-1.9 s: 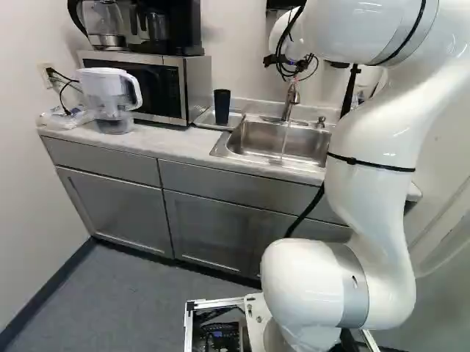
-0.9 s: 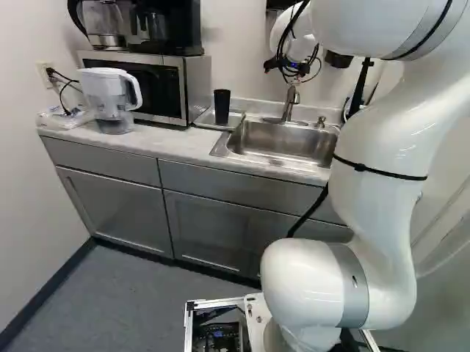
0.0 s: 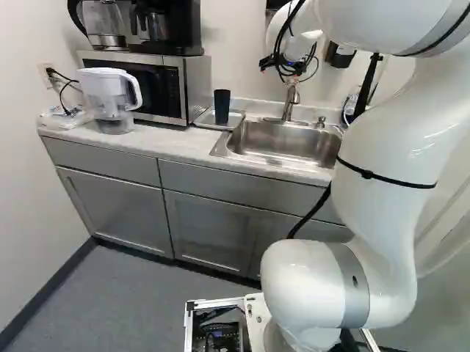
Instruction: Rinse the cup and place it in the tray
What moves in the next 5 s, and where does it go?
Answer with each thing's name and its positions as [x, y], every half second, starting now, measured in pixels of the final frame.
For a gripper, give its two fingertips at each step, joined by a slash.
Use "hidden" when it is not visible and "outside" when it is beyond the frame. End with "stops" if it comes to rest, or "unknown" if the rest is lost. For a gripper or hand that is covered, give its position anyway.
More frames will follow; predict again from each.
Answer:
black two-finger gripper: [263, 73]/[291, 77] [254, 73]/[283, 78] [249, 80]/[280, 85] [248, 90]/[281, 94] [253, 102]/[288, 105] [263, 109]/[300, 113] [270, 111]/[308, 114] stops

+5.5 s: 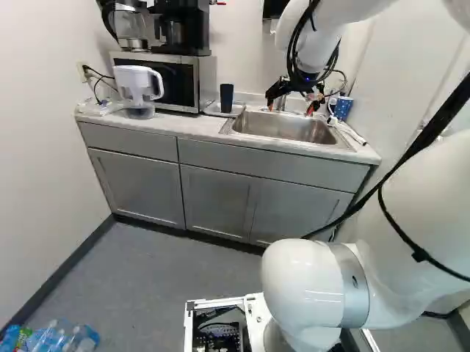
black two-finger gripper: [270, 111]/[308, 114] [270, 111]/[308, 114] [270, 111]/[308, 114] [269, 112]/[306, 115] [268, 113]/[305, 116] [265, 115]/[303, 119] [259, 123]/[297, 127] [253, 131]/[291, 135] [248, 140]/[286, 144] [245, 149]/[283, 153] [243, 154]/[282, 159]

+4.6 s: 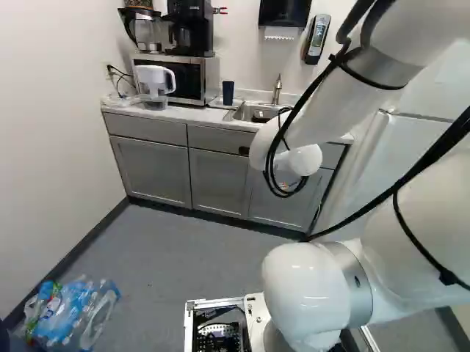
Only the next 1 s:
black two-finger gripper: [245, 150]/[283, 155] [243, 155]/[281, 160] [241, 160]/[280, 165]

